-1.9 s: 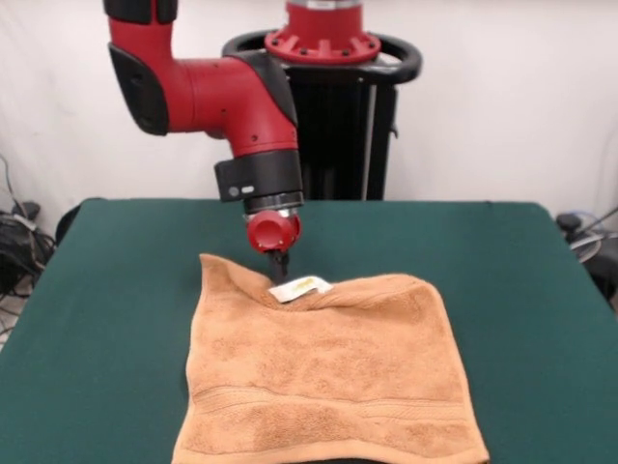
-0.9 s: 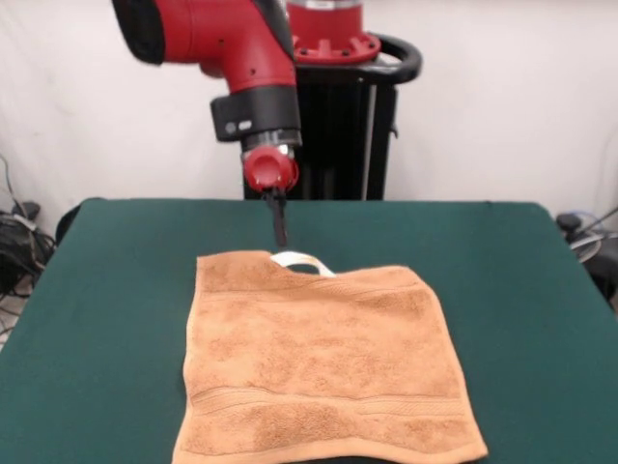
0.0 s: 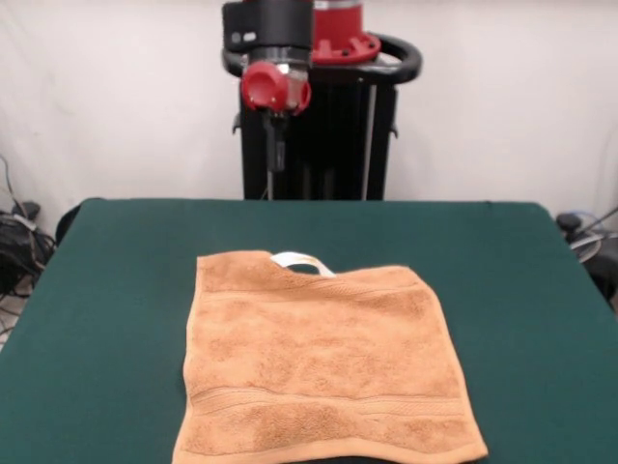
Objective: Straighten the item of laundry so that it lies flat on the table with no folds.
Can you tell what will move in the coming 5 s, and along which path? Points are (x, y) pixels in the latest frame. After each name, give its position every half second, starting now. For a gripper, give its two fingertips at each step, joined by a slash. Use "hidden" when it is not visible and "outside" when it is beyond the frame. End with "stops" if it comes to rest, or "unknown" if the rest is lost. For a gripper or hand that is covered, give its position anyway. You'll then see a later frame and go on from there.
gripper: (282, 167)/(282, 167) (287, 118)/(287, 118) (402, 99)/(402, 99) (415, 122)/(415, 122) (404, 141)/(404, 141) (459, 171)/(459, 171) (484, 182)/(484, 182) (508, 186)/(508, 186) (520, 194)/(520, 194) (445, 215)/(445, 215) (297, 208)/(297, 208)

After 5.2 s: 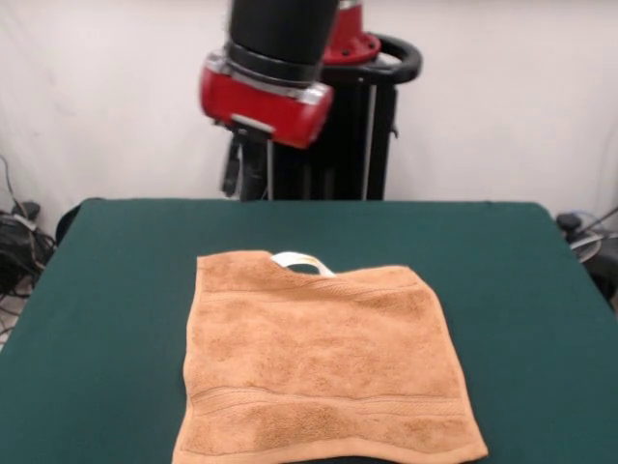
gripper: (231, 196)/(231, 196) (203, 212)/(203, 212) (277, 279)/(277, 279) (380, 286)/(380, 286) (387, 286)/(387, 286) (383, 292)/(383, 292) (402, 307)/(402, 307) (401, 335)/(401, 335) (389, 344)/(389, 344) (392, 344)/(392, 344) (407, 326)/(407, 326)

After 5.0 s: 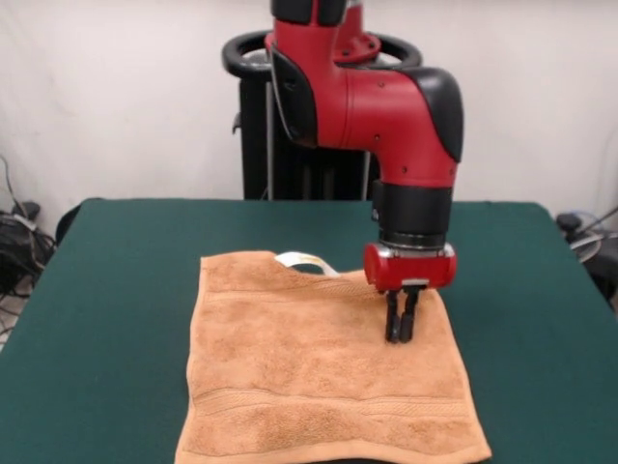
gripper: (403, 338)/(403, 338) (405, 272)/(405, 272) (376, 217)/(376, 217) (369, 226)/(369, 226) (372, 253)/(372, 253) (378, 276)/(378, 276) (367, 288)/(367, 288) (362, 285)/(362, 285) (358, 246)/(358, 246) (340, 244)/(340, 244) (330, 256)/(330, 256)

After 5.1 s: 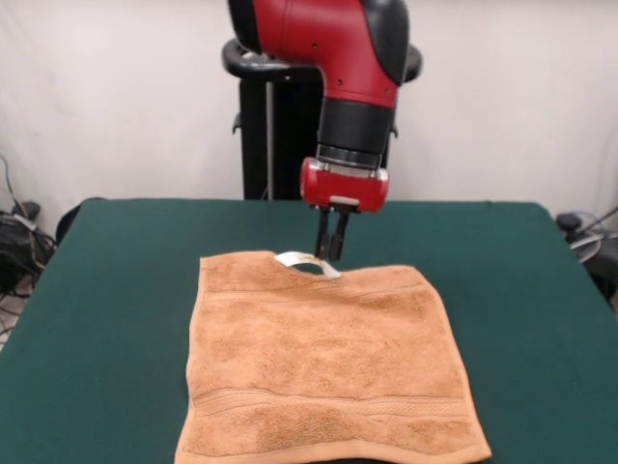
gripper: (332, 256)/(332, 256) (346, 253)/(346, 253) (339, 261)/(339, 261) (324, 285)/(324, 285) (325, 292)/(325, 292) (323, 293)/(323, 293) (322, 294)/(322, 294) (320, 295)/(320, 295) (321, 294)/(321, 294) (322, 294)/(322, 294) (329, 277)/(329, 277)

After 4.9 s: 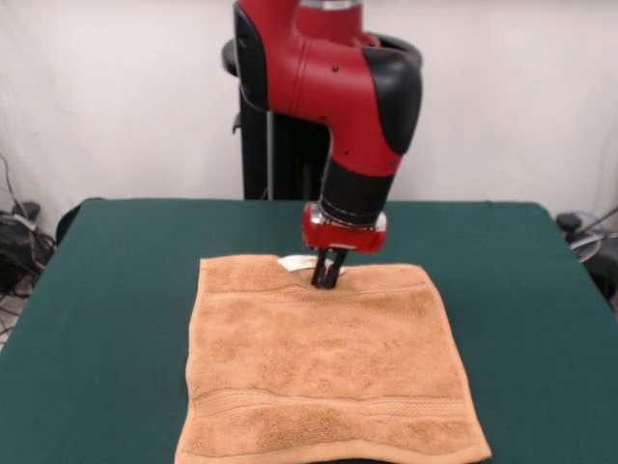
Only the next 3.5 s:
gripper: (326, 284)/(326, 284) (335, 260)/(335, 260) (337, 265)/(337, 265) (337, 267)/(337, 267) (340, 266)/(340, 266) (341, 264)/(341, 264) (339, 259)/(339, 259) (338, 249)/(338, 249)

